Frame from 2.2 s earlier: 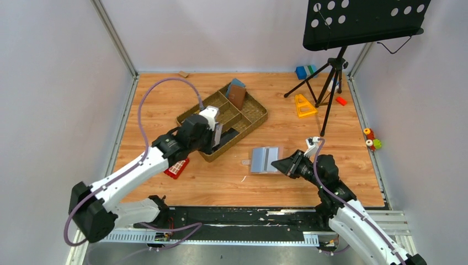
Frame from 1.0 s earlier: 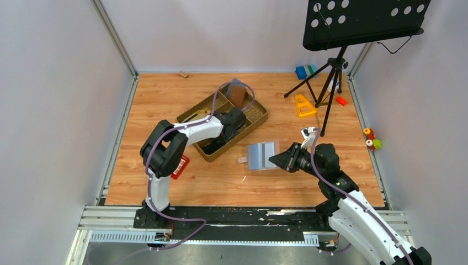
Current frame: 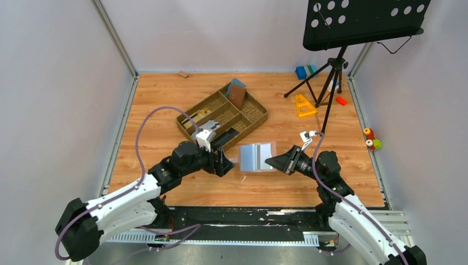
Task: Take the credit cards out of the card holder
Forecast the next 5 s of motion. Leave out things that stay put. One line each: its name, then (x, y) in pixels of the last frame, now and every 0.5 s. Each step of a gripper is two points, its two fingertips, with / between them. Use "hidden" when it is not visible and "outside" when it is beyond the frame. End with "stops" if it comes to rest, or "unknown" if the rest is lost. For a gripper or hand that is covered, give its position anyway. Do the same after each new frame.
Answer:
pink card holder: (257, 157) (257, 154) (257, 154) (259, 154) (258, 156) (255, 158) (257, 159) (258, 161) (259, 172) stops
silver-white credit card: (263, 157) (265, 154) (265, 154) (268, 155) (267, 157) (264, 159) (263, 160) (262, 162) (262, 172) (262, 174) (259, 174)
robot's left gripper: (220, 157)/(234, 164) (242, 164)/(245, 164) (246, 164)/(247, 163) (245, 160)/(244, 160) (244, 162)/(244, 162) (243, 163)/(243, 163) (248, 165)/(248, 165) (251, 167)/(251, 167) (253, 176)/(253, 176) (251, 181)/(256, 182) (254, 179)/(261, 182)
robot's right gripper: (266, 160)/(266, 160) (266, 157)/(266, 158) (267, 158)/(267, 158) (269, 159)/(270, 159) (265, 161)/(267, 162) (267, 161)/(267, 161) (265, 162)/(265, 162) (264, 163)/(264, 162) (264, 173)/(264, 173) (265, 175)/(266, 175) (259, 181)/(263, 181)

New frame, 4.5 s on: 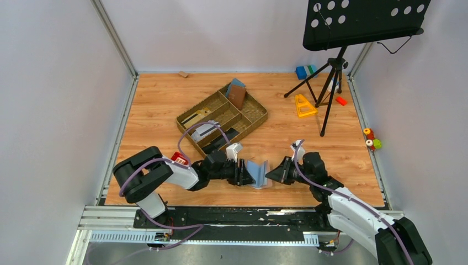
pink card holder: (258, 174) (257, 174) (260, 173) (264, 172) (261, 166) (261, 162) (263, 161) (262, 160) (245, 148) (207, 129) (181, 124)
silver-white credit card: (262, 174) (259, 174) (260, 173) (262, 172) (260, 166) (258, 163) (259, 162) (260, 162) (262, 161) (257, 154) (219, 134)
robot's left gripper: (251, 180)/(256, 182) (254, 179)/(261, 182) (254, 180)/(256, 181) (254, 181)/(254, 181) (251, 176)/(251, 176) (249, 173)/(249, 173) (252, 172)/(252, 172) (251, 173)/(251, 173) (236, 162)/(236, 162) (202, 146)/(202, 146) (178, 141)/(178, 141)
robot's right gripper: (266, 175)/(266, 175) (260, 181)/(264, 181) (260, 179)/(262, 179) (268, 173)/(276, 173) (261, 170)/(265, 169) (262, 171)/(267, 170) (261, 165)/(262, 165) (261, 165)/(261, 165) (266, 165)/(266, 165) (262, 159)/(262, 159) (223, 136)/(223, 136)

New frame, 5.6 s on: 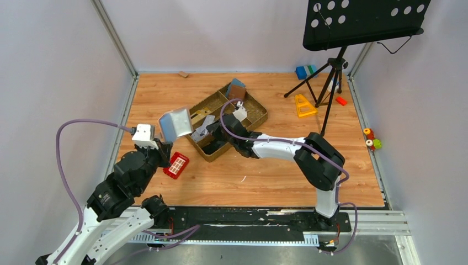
pink card holder: (175, 124) (179, 125) (193, 129) (207, 143) (223, 145) (231, 147) (235, 148) (237, 142) (250, 141) (260, 149) (263, 153)
robot's left gripper: (172, 142)/(172, 142) (174, 143)/(174, 143) (186, 147)/(186, 147) (210, 157)/(210, 157) (228, 158)/(228, 158) (230, 161)/(230, 161) (234, 161)/(234, 161) (234, 161)/(234, 161) (228, 159)/(235, 164) (214, 153)/(229, 159) (187, 141)/(207, 144)
robot's right gripper: (209, 126)/(209, 127) (205, 124)/(209, 127) (207, 129)/(215, 129) (212, 147)/(216, 142) (232, 155)/(233, 149) (241, 159)/(238, 154) (238, 154)/(237, 153) (236, 153)/(237, 153) (262, 142)/(264, 142) (258, 147)/(272, 151) (283, 129)/(303, 130)

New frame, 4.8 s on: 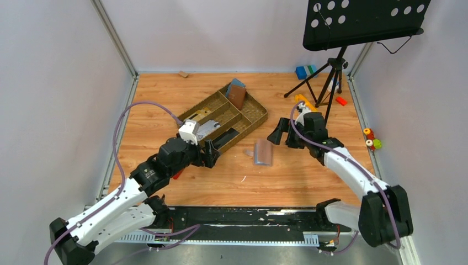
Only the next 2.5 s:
robot's left gripper: (202, 147)/(220, 152) (178, 136)/(199, 137) (149, 129)/(169, 124) (154, 133)/(172, 131) (158, 130)/(176, 130) (160, 129)/(179, 129)
robot's right gripper: (268, 138)/(285, 141) (290, 131)/(312, 132) (309, 131)/(330, 132) (309, 131)/(330, 132) (303, 131)/(324, 130) (304, 131)/(325, 130)

